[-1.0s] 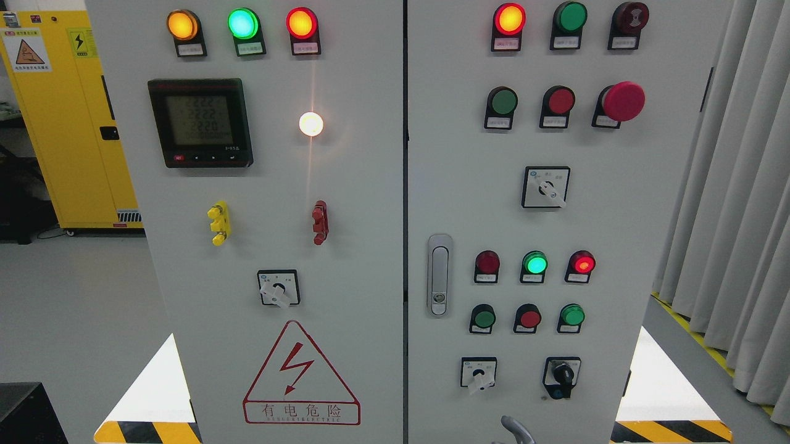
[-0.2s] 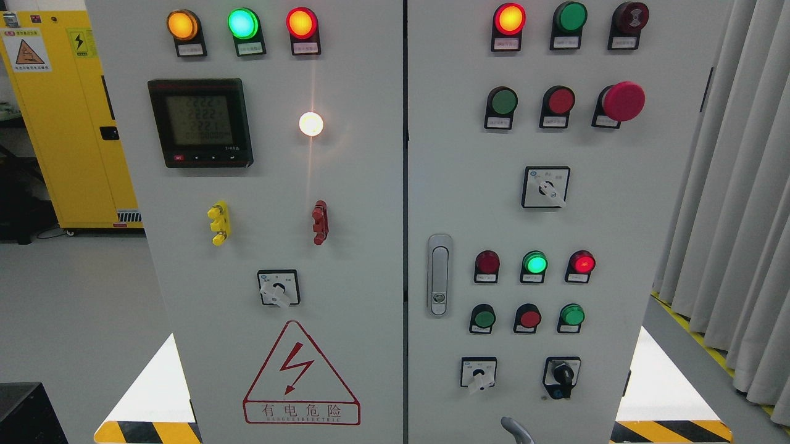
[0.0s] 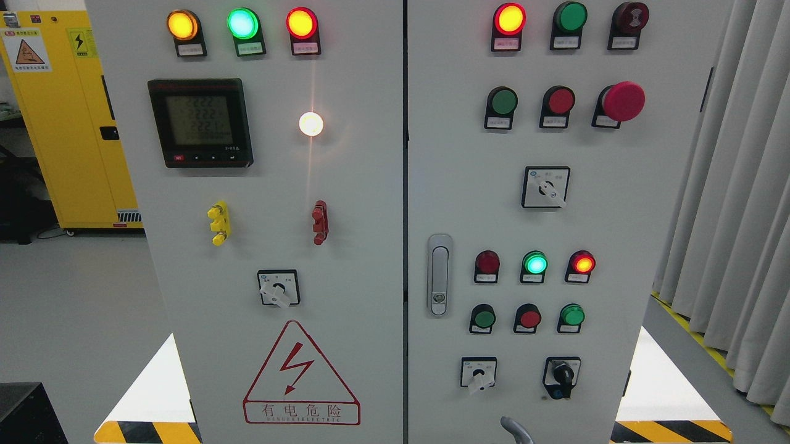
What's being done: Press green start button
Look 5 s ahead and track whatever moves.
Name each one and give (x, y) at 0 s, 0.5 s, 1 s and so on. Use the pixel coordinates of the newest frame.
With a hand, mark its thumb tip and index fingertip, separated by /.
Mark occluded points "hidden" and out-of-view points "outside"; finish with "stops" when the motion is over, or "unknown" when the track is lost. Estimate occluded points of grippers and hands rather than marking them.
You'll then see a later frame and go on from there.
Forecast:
robot hand: (495, 443)/(502, 419) (494, 443)/(499, 417) (481, 443)/(485, 396) (489, 426)/(497, 361) (497, 411)/(501, 342) (504, 398)/(501, 333) (501, 384)/(494, 325) (494, 377)/(487, 321) stops

